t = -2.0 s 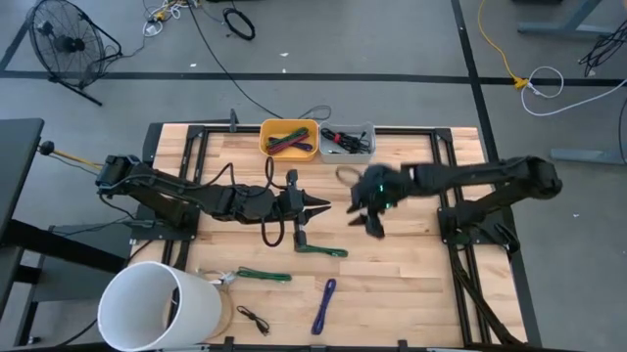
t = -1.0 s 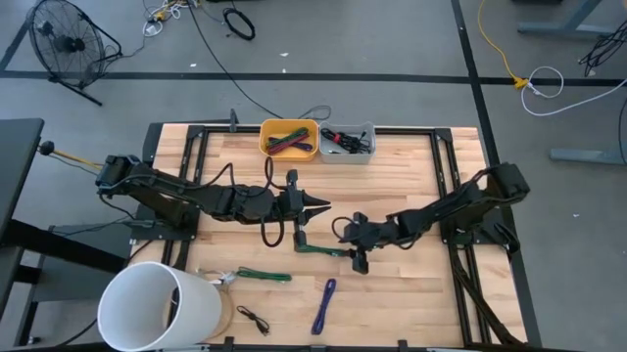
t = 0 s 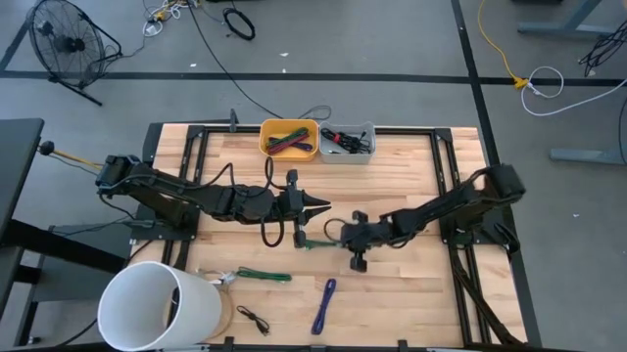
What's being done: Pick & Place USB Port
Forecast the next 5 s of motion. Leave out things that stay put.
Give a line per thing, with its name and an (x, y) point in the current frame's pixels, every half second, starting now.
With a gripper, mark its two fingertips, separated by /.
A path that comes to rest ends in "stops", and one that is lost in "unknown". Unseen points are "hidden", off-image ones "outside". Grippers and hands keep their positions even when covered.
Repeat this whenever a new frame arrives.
green cable bundle: (325, 244) (333, 189) (336, 190) (336, 198) (338, 197) (338, 195) (338, 193) (340, 193) (341, 193) (322, 167) (294, 132)
robot's left gripper: (330, 204)/(331, 207) (331, 204)/(331, 207) (331, 203)/(331, 207) (333, 199)/(333, 203) (334, 198)/(334, 202) (333, 194)/(335, 206) (333, 184)/(336, 198) (340, 194)/(340, 195) (339, 193)/(339, 194) (318, 152)/(319, 152) (287, 111)/(288, 112)
robot's right gripper: (340, 247)/(340, 246) (350, 198)/(350, 198) (353, 199)/(353, 199) (353, 207)/(353, 207) (350, 210)/(350, 209) (350, 209)/(350, 209) (349, 211)/(349, 211) (348, 212)/(348, 212) (348, 216)/(348, 209) stops

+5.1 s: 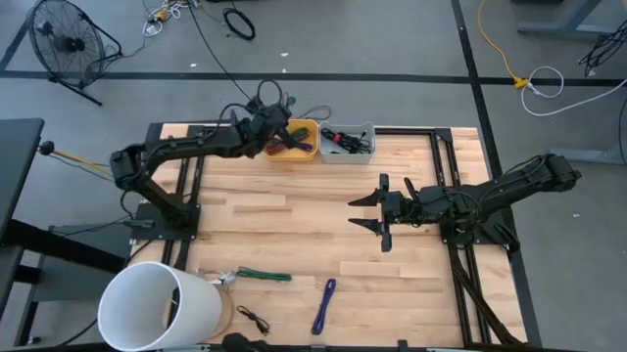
green cable bundle: (289, 125) (292, 135) (290, 138) stops
robot's left gripper: (285, 111)/(286, 111) (287, 119)/(288, 120) (283, 123)/(283, 124) (283, 125)/(285, 127) (285, 123)/(288, 127) (270, 173)/(272, 178) (260, 236)/(261, 242) (261, 274)/(261, 280) (260, 272)/(260, 278) (264, 275)/(265, 282) (266, 274)/(266, 286)

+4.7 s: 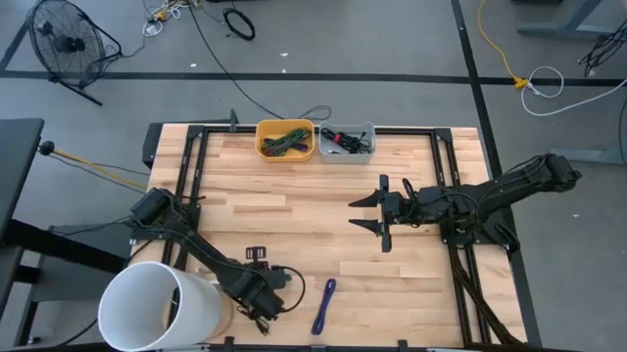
green cable bundle: (264, 275) (273, 270) (282, 265) (292, 260) (324, 205) (335, 199) (324, 178) (307, 151) (291, 123) (289, 134) (287, 139)
robot's left gripper: (266, 273)/(266, 283) (264, 270)/(263, 281) (265, 274)/(265, 277) (293, 253)/(292, 254) (315, 199)/(316, 200) (334, 201)/(334, 203) (330, 160)/(330, 161) (313, 128)/(314, 129) (291, 124)/(291, 125) (281, 130)/(281, 131) (280, 128)/(284, 134)

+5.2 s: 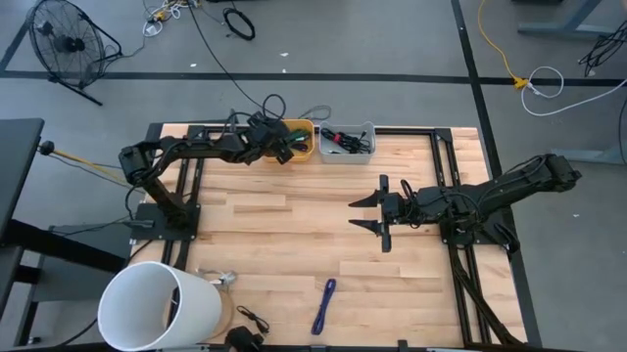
black USB cable: (254, 319) (254, 319) (254, 319) (254, 319) (254, 319) (254, 319) (254, 319) (255, 318) (270, 308) (306, 267) (334, 222)
robot's left gripper: (280, 127)/(285, 134) (286, 154)/(289, 162) (275, 220)/(275, 229) (265, 266)/(264, 277) (266, 290)/(264, 301) (261, 308)/(258, 317) (258, 311)/(256, 321) (254, 317)/(252, 325) (269, 315)/(269, 316) (320, 259)/(319, 260) (332, 213)/(332, 215)

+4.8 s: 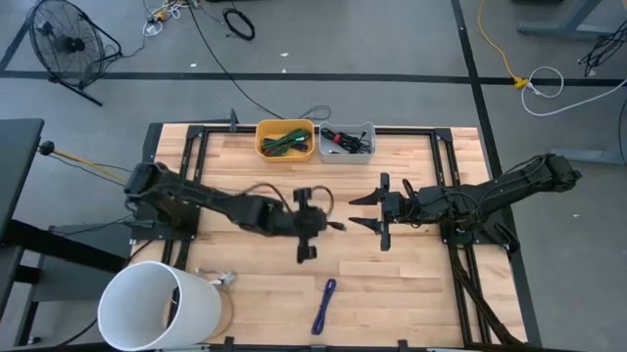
black USB cable: (331, 225) (338, 219) (345, 213) (350, 208) (353, 204) (356, 194) (369, 149) (359, 139) (352, 141) (348, 142) (347, 142)
robot's left gripper: (327, 226)/(327, 228) (341, 206)/(341, 208) (344, 212)/(344, 213) (344, 211)/(344, 216) stops
robot's right gripper: (348, 219)/(349, 204) (348, 218)/(349, 203) (348, 217)/(349, 202) (348, 209)/(348, 209) (352, 206)/(352, 206) (362, 194)/(362, 193) (366, 151)/(367, 150) (363, 134)/(363, 134) (351, 139)/(351, 139) (349, 144)/(354, 138) (341, 140)/(348, 132)

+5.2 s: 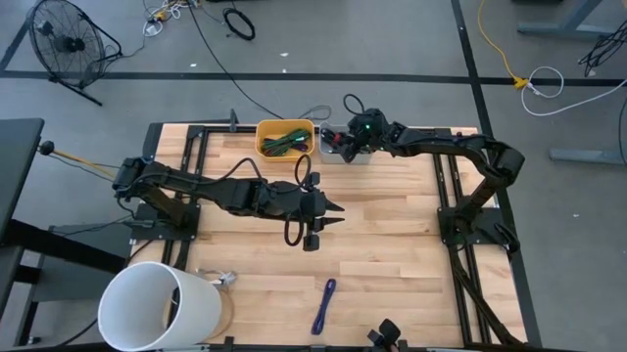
robot's left gripper: (344, 210)/(344, 219) (344, 210)/(344, 219) (344, 210)/(344, 219) (344, 210)/(344, 219) (344, 210)/(344, 219) (325, 229)/(326, 236) (318, 271)/(320, 277) (320, 294)/(322, 300) (320, 296)/(323, 302) (323, 300)/(326, 305) (327, 302)/(328, 303)
robot's right gripper: (341, 140)/(349, 133) (337, 142)/(343, 134) (332, 181)/(333, 172) (341, 212)/(339, 201) (346, 221)/(344, 208) (347, 223)/(345, 210) (346, 223)/(344, 210) stops

